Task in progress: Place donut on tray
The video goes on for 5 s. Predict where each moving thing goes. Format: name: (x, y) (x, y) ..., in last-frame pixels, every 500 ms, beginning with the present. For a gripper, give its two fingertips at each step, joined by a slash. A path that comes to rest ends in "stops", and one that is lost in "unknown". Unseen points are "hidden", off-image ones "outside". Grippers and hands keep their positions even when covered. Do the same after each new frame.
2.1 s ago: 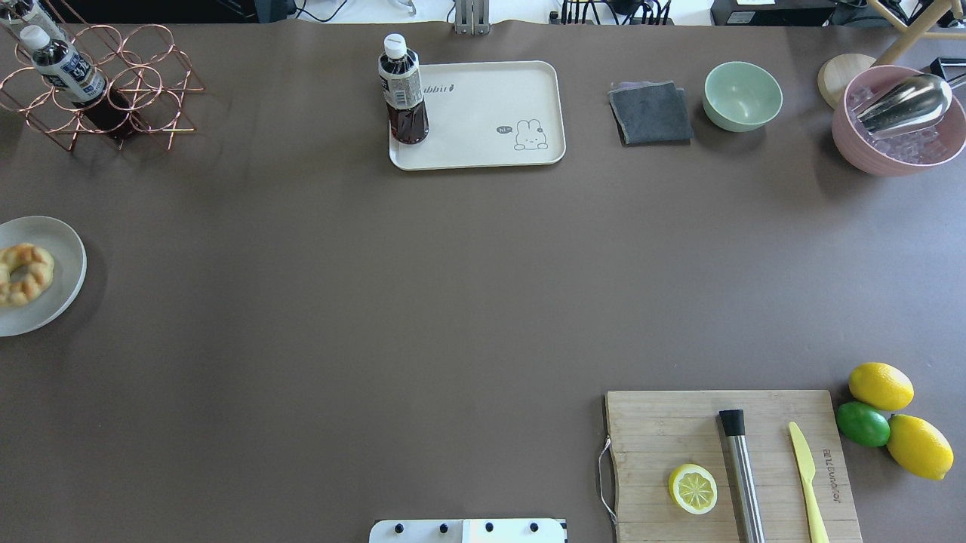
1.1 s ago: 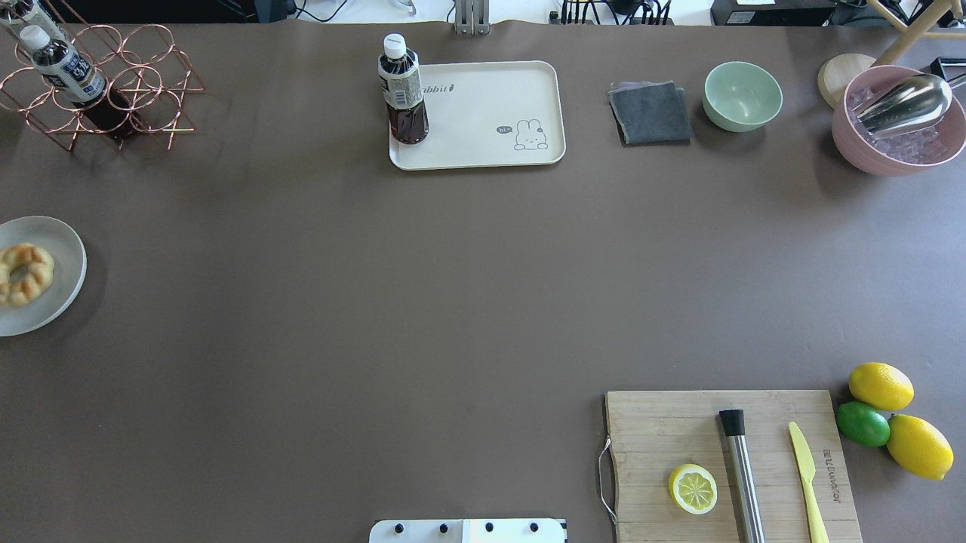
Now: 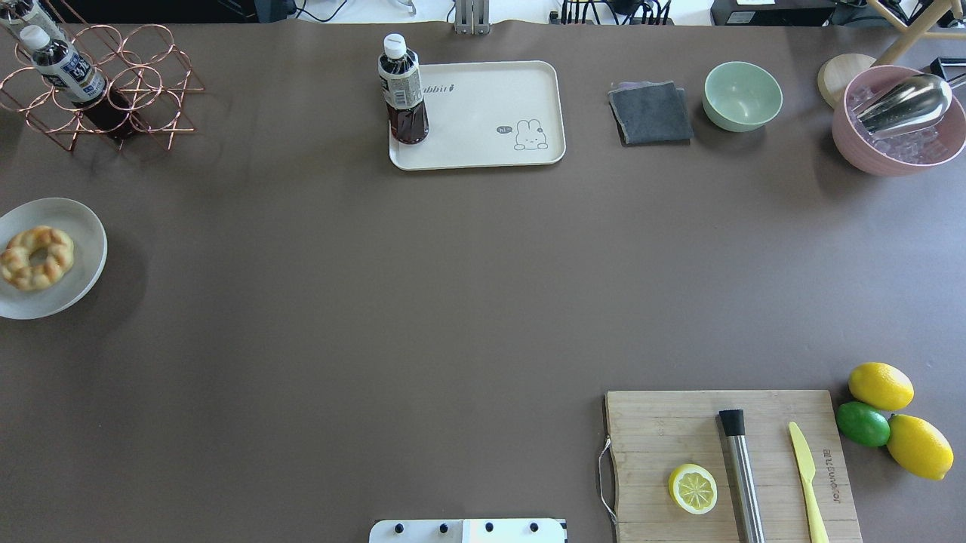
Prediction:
white round plate: (41, 258) (93, 214) (184, 217) (279, 226) (482, 287) (529, 302) (563, 308) (574, 309) stops
golden twisted donut: (36, 258) (88, 215) (175, 219) (265, 228) (457, 288) (503, 304) (535, 311) stops
robot's left gripper: (6, 229)/(6, 229) (81, 216)/(81, 216) (205, 230)/(205, 230) (334, 263)/(335, 263) (423, 304)/(424, 304) (477, 320)/(478, 320) (501, 325)/(502, 325) (503, 325)/(503, 324) (501, 322)/(502, 322) (500, 320)/(501, 320) (451, 308)/(474, 305)
robot's right gripper: outside outside outside (944, 224)/outside (836, 232)/(891, 224) (698, 233)/(753, 239) (630, 267)/(681, 281) (613, 301)/(654, 311) (618, 310)/(642, 316) (628, 313)/(632, 313) (632, 309)/(635, 310)

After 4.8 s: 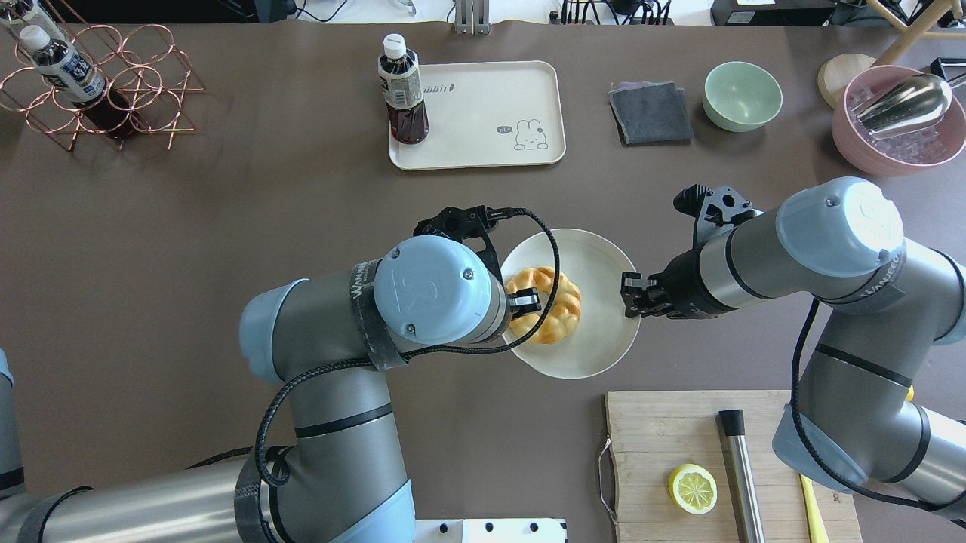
white round plate: (571, 303) (571, 300) (572, 298) (576, 283) (591, 234) (589, 181) (529, 101) (505, 91) (489, 97) stops
golden twisted donut: (542, 305) (544, 318) (546, 331) (549, 325) (554, 264) (548, 199) (487, 99) (465, 89) (453, 98) stops
robot's left gripper: (483, 314)/(486, 313) (395, 292)/(448, 286) (354, 275)/(420, 269) (319, 267)/(384, 264) (241, 235)/(306, 239) (157, 220)/(218, 230) (134, 225)/(193, 235) (130, 226)/(190, 236) (132, 225)/(192, 235) (125, 224)/(185, 235) (5, 188)/(61, 206)
robot's right gripper: (630, 310)/(634, 311) (635, 308)/(639, 309) (637, 308)/(640, 309) (640, 296)/(643, 297) (645, 237)/(647, 239) (608, 185)/(610, 187) (541, 146)/(542, 149) (510, 134)/(512, 140) (493, 111)/(512, 151) (554, 115)/(586, 163) (729, 164)/(778, 197)

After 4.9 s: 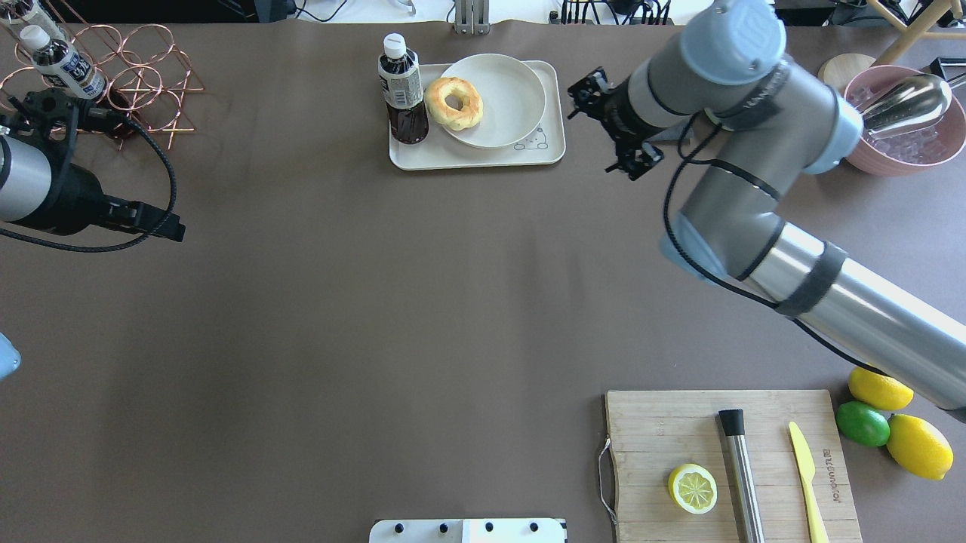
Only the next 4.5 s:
robot's left gripper: (23, 195)/(80, 211) outside outside outside outside stops
robot's right gripper: (707, 157)/(753, 193) (929, 216)/outside outside outside outside outside outside stops

